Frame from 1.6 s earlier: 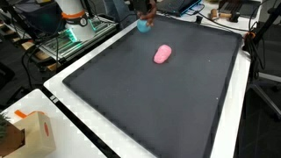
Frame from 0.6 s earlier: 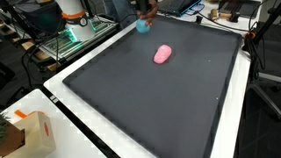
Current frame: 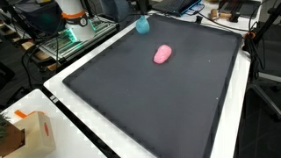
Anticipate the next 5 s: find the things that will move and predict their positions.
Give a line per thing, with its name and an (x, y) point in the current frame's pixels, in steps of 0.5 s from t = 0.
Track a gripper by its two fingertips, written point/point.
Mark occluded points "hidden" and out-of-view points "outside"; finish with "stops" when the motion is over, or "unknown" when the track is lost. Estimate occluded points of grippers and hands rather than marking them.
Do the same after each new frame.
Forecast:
blue plastic scoop: (143, 25) (143, 25) (143, 25) (143, 25) (143, 25) (147, 23) (153, 22) (153, 34) (152, 50) (154, 58) (157, 61)
gripper: (139, 11)/(146, 7) (139, 11)/(146, 7) (139, 11)/(146, 7) (139, 11)/(146, 7) (139, 11)/(146, 7) (142, 10)/(149, 4) (145, 15)/(150, 4) (144, 33)/(148, 20) (145, 53)/(149, 41) (147, 61)/(151, 50) (149, 64)/(153, 53)

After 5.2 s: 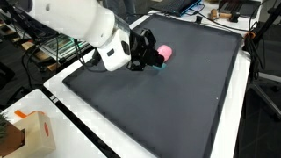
blue plastic scoop: (158, 63) (160, 55) (160, 46) (160, 40) (161, 37) (161, 35) (161, 35) (161, 35) (161, 31) (160, 30) (159, 34)
gripper: (150, 64)/(155, 54) (155, 56)/(160, 45) (157, 42)/(162, 32) (158, 32)/(163, 24) (161, 26)/(166, 19) (161, 23)/(166, 18) (161, 23)/(166, 18) (162, 21)/(167, 17) (164, 13)/(168, 14) (163, 11)/(168, 14) (162, 16)/(167, 21)

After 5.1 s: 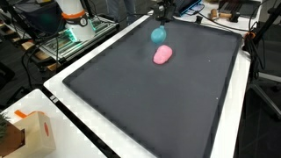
blue plastic scoop: (159, 35) (160, 38) (160, 40) (160, 42) (159, 43) (165, 44) (169, 43) (169, 41) (167, 37) (164, 32) (162, 28)
gripper: (163, 17)/(168, 22) (165, 21)/(170, 26) (163, 23)/(168, 29) (163, 25)/(168, 31) (166, 26)/(169, 32) (171, 27)/(174, 32) (175, 24)/(178, 29) (175, 22)/(178, 25) (173, 21)/(176, 21) (167, 16)/(171, 15) (165, 13)/(169, 10)

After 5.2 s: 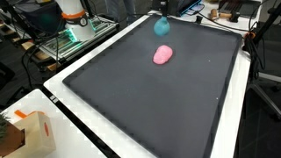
blue plastic scoop: (162, 27) (163, 26) (163, 25) (167, 28) (166, 36) (164, 38) (164, 41) (165, 45) (164, 48) (163, 50) (164, 51)
gripper: (165, 12)/(169, 9) (164, 11)/(168, 8) (165, 11)/(169, 7) (167, 18)/(171, 11) (164, 30)/(167, 21) (160, 37)/(162, 27) (160, 42)/(162, 31) (161, 47)/(163, 37) (161, 52)/(163, 41) (160, 55)/(162, 45) (159, 56)/(161, 46)

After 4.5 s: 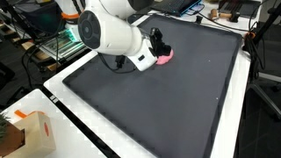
blue plastic scoop: (163, 50) (164, 51) (164, 52) (163, 53) (164, 53) (164, 52) (165, 50) (165, 45) (167, 39) (168, 34) (164, 32)
gripper: (159, 55)/(162, 45) (159, 56)/(161, 46) (159, 57)/(162, 47) (158, 58)/(162, 48) (159, 58)/(162, 48) (160, 56)/(163, 46) (162, 53)/(164, 43) (164, 47)/(166, 37) (167, 34)/(168, 24) (169, 23)/(172, 16) (166, 18)/(170, 14)

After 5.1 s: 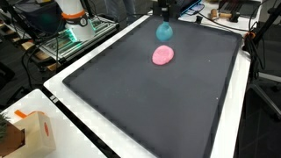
blue plastic scoop: (164, 32) (164, 31) (165, 30) (165, 24) (164, 24) (159, 28) (155, 33) (153, 38) (152, 42) (151, 45) (151, 47)
gripper: (166, 18)/(170, 13) (166, 16)/(170, 12) (167, 16)/(171, 12) (170, 4)/(172, 5) (171, 3)/(174, 7) (167, 10)/(171, 15) (164, 16)/(168, 22) (163, 22)/(167, 28) (162, 27)/(166, 33) (161, 30)/(165, 36) (161, 32)/(165, 38)

